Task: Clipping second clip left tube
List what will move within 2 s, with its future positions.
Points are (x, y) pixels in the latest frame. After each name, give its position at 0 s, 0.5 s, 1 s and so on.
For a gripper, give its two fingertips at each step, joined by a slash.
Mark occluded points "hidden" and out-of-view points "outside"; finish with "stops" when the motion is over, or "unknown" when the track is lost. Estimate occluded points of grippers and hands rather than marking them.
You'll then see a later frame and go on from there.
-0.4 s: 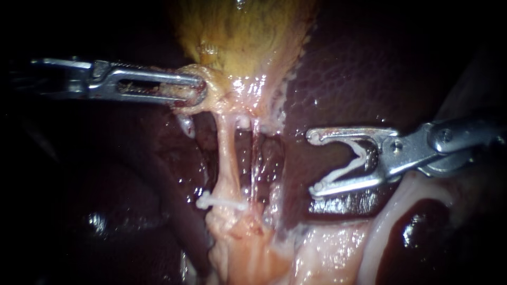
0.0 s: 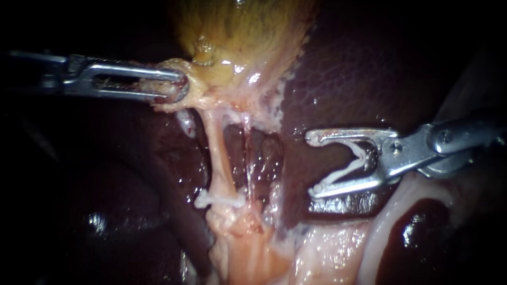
white surgical clip: (339, 163) (298, 178) (258, 175) (220, 174) (211, 201)
yellow gallbladder with tubes: (236, 63) (228, 61) stops
left gripper: (189, 85)/(185, 91) (171, 80)/(168, 87) (166, 82)/(163, 89) stops
right gripper: (307, 137)/(310, 194) (266, 152)/(262, 213) (232, 153)/(227, 206) (193, 153)/(190, 206) (180, 181)/(182, 235)

